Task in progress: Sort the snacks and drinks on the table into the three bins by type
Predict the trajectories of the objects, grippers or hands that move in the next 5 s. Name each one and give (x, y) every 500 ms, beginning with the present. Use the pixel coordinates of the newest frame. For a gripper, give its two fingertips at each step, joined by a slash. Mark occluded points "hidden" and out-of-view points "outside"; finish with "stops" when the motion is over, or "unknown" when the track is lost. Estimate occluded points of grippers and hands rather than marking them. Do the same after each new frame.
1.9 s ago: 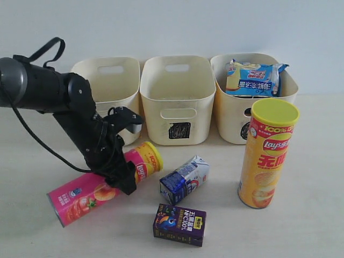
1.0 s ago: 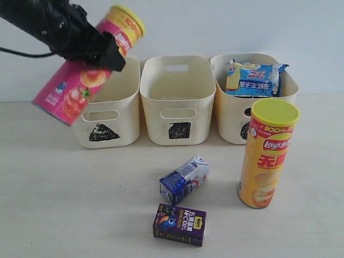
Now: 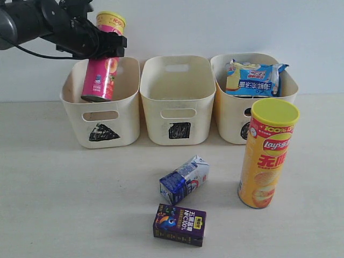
pink chips can: (104, 57) (103, 88) (103, 106) (103, 106) stops
robot's left gripper: (101, 54)/(124, 53) (102, 63)/(124, 62) (96, 64)/(129, 63) (95, 47)/(97, 47) (86, 45)/(88, 46) (93, 46)/(95, 47) (154, 73)/(156, 75) (188, 127)/(208, 162) (221, 130)/(247, 171) (239, 137)/(265, 173) (250, 136)/(277, 172)

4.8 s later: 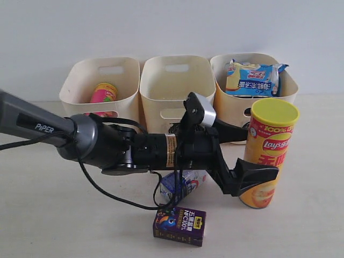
yellow chips can: (267, 154) (266, 154) (266, 153) (265, 144) (254, 115) (209, 66) (140, 34) (89, 24) (89, 28) (99, 33) (109, 42)
robot's left gripper: (250, 137)/(277, 174) (257, 135)/(284, 171) (263, 131)/(293, 163) (270, 140)/(290, 162) (260, 106)/(285, 123) (208, 56)/(234, 63) (136, 25)/(160, 24) (72, 8)/(102, 13) (63, 12)/(90, 29) (69, 26)/(97, 36) (103, 39)/(128, 41)

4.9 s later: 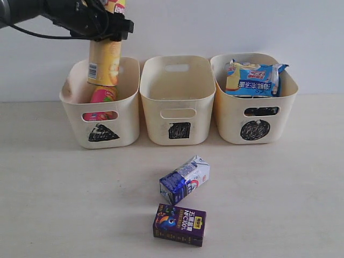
yellow chips can: (107, 37) (114, 61) (121, 85) (115, 87) (115, 87) (115, 87) (115, 87) hidden hidden (115, 87) (115, 87)
robot's left gripper: (100, 33)/(126, 36) (109, 52)/(133, 54) (104, 61)/(140, 64) (94, 49)/(132, 55) (96, 48)/(98, 49) (103, 65)/(104, 66) (120, 91)/(121, 92) (167, 126)/(168, 128) (181, 152)/(208, 189) (174, 162)/(198, 199) (177, 165)/(200, 198)

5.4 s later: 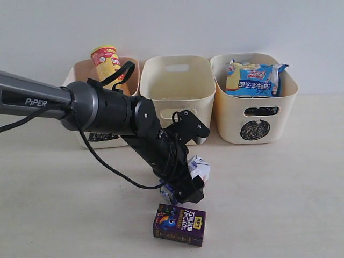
blue and white milk carton: (184, 180) (187, 146) (190, 113) (191, 84) (185, 70) (183, 67) (183, 82) (182, 105) (182, 119) (182, 119) hidden
robot's left gripper: (178, 169)/(199, 200) (184, 172)/(196, 188) (187, 128)/(201, 146) (192, 64)/(209, 81) (182, 54)/(198, 69) (179, 61)/(194, 74) (177, 60)/(196, 77) (180, 59)/(192, 70) (178, 63)/(179, 64) (176, 116)/(177, 118) (183, 176)/(182, 192)

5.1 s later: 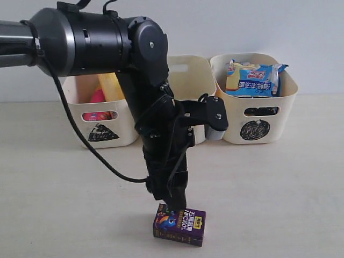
purple juice box: (180, 225) (180, 225) (180, 225) (184, 210) (205, 134) (207, 87) (195, 60) (192, 79) (189, 109) stops
robot's left gripper: (183, 174)/(181, 205) (178, 186)/(173, 235) (180, 189)/(176, 239) (179, 212)/(177, 241) (189, 168)/(192, 190) (215, 48)/(232, 63) (188, 59)/(204, 70) (179, 66)/(203, 82) (181, 70)/(187, 74) (140, 66)/(142, 67) (113, 80)/(115, 81)

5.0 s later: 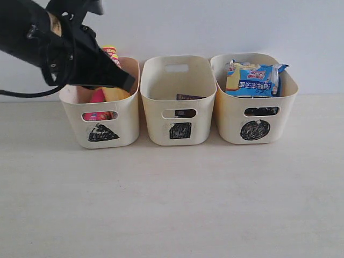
robot's left gripper: (111, 82)/(113, 83) (73, 93)/(76, 94) (60, 83)/(62, 85) outside/(1, 91) outside outside outside outside outside outside outside

